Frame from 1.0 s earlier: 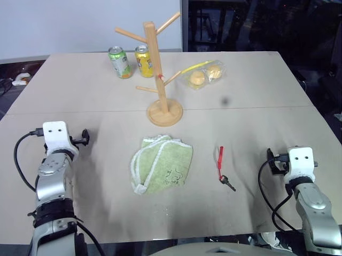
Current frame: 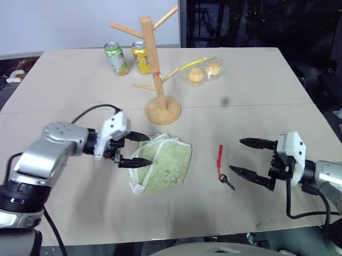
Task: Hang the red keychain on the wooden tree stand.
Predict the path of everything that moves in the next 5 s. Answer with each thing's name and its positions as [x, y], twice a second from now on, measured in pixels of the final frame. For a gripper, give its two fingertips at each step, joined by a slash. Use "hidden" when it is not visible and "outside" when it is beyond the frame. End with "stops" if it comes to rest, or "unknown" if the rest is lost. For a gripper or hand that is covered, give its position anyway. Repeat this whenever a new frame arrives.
green towel: [161, 164] [162, 161] [144, 145] [104, 116] [82, 117] [64, 118] [57, 120] [50, 122] [48, 123] stops
red keychain with key: [224, 168] [224, 168] [224, 168] [224, 168] [224, 168] [224, 168] [221, 166] [218, 164] [216, 162] [216, 158] [206, 134]
left gripper: [150, 139]/[153, 162] [152, 149]/[156, 166] [133, 142]/[138, 149] [94, 115]/[100, 117] [69, 115]/[83, 113] [35, 105]/[67, 98] [93, 116]/[112, 124] [151, 127]/[156, 151] [178, 131]/[178, 161] [175, 127]/[176, 157] [156, 107]/[162, 132]
right gripper: [239, 141]/[229, 166] [233, 140]/[224, 168] [224, 137]/[218, 169] [216, 135]/[211, 168] [219, 134]/[212, 165] [224, 135]/[215, 163] [226, 144]/[213, 165] [227, 152]/[212, 167] [221, 153]/[208, 162] [213, 153]/[213, 156] [206, 131]/[204, 134]

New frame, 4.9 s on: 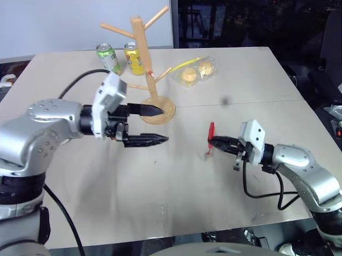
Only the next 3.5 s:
red keychain with key: [210, 141] [190, 105] [172, 90] [161, 83] [159, 82] [155, 83] [152, 85] [149, 89]
left gripper: [164, 112]/[169, 139] [121, 89]/[133, 105] [106, 85]/[119, 98] [105, 85]/[119, 98] [107, 85]/[121, 98] [108, 85]/[122, 98] [109, 84]/[123, 97] [111, 83]/[125, 97]
right gripper: [211, 138]/[208, 141] [189, 106]/[188, 108] [171, 90]/[171, 93] [160, 82]/[161, 86] [156, 81]/[156, 84] [152, 81]/[153, 84] [152, 81]/[153, 88] [155, 79]/[157, 98]

